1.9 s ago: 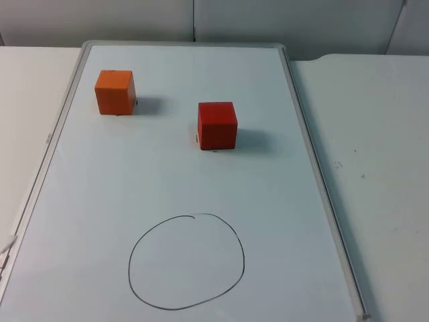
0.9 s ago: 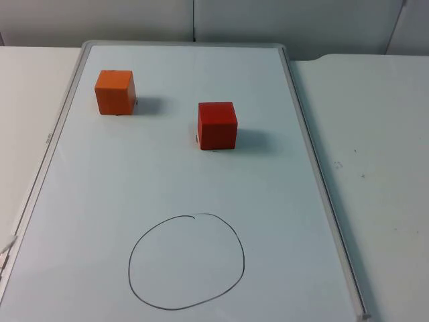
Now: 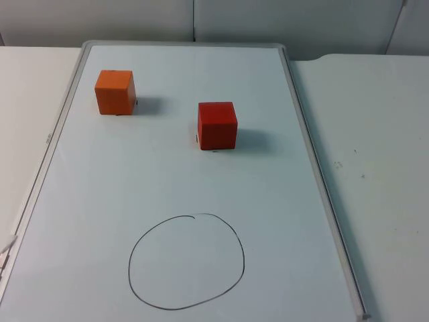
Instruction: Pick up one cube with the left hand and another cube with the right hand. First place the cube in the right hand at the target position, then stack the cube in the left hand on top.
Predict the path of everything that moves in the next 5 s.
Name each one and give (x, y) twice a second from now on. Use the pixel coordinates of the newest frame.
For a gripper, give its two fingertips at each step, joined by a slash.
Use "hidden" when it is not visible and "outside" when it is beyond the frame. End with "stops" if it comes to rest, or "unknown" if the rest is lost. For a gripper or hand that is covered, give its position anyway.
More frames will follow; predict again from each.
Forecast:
orange cube: (115, 93) (115, 93) (115, 93) (115, 93) (115, 93) (115, 93) (115, 93) (115, 93) (113, 84) (108, 64) (103, 48)
robot's left gripper: outside outside outside outside outside (92, 35)/(148, 44) (107, 63)/(158, 70) (100, 90)/(149, 98) (103, 85)/(152, 93) (113, 88)/(140, 92) outside/(127, 5)

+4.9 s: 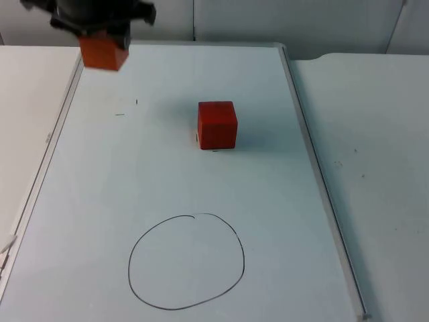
robot's left gripper: (98, 37)/(128, 42) outside outside outside outside outside outside outside outside stops
robot's right gripper: outside outside outside outside outside outside outside (214, 27)/(281, 31) (184, 61)/(244, 65) (185, 114)/(241, 115) (190, 127)/(236, 127)

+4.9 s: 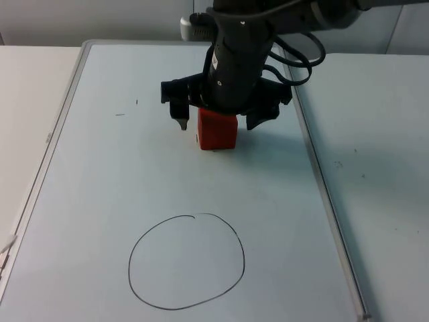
red cube: (217, 125) (219, 124) (248, 7) hidden (205, 142) (208, 205) (200, 244) (192, 249) (193, 252) stops
robot's right gripper: (188, 127)/(238, 127) (198, 122)/(229, 123) outside outside (173, 129)/(208, 102) (183, 216)/(216, 189) (175, 259)/(206, 232) (167, 265)/(197, 238) (167, 274)/(196, 247) (168, 274)/(197, 246) (149, 260)/(191, 224)

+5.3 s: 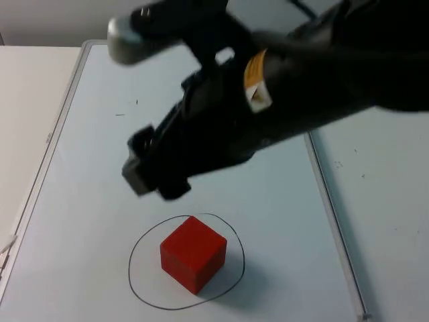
orange cube: hidden hidden hidden (42, 37) (103, 86) (187, 160) (196, 202) (194, 218) (192, 222) stops
robot's left gripper: outside outside outside outside (89, 68)/(123, 84) (182, 148)/(216, 169) (200, 184)/(231, 209) (196, 201)/(225, 227) (194, 207)/(222, 234) (193, 211)/(221, 238) (194, 206)/(222, 232)
robot's right gripper: (132, 176)/(182, 142) outside outside stops

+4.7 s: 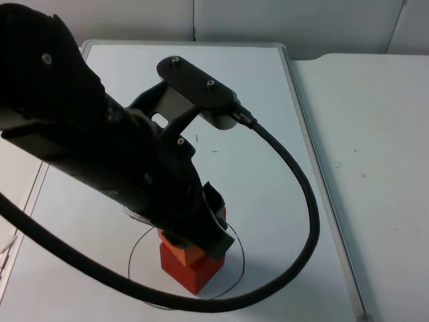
robot's left gripper: (193, 207)/(221, 234) (194, 206)/(222, 232) (194, 206)/(222, 232) (193, 212)/(221, 239) (194, 210)/(222, 236) (191, 213)/(225, 246) (200, 159)/(238, 195) outside outside outside outside

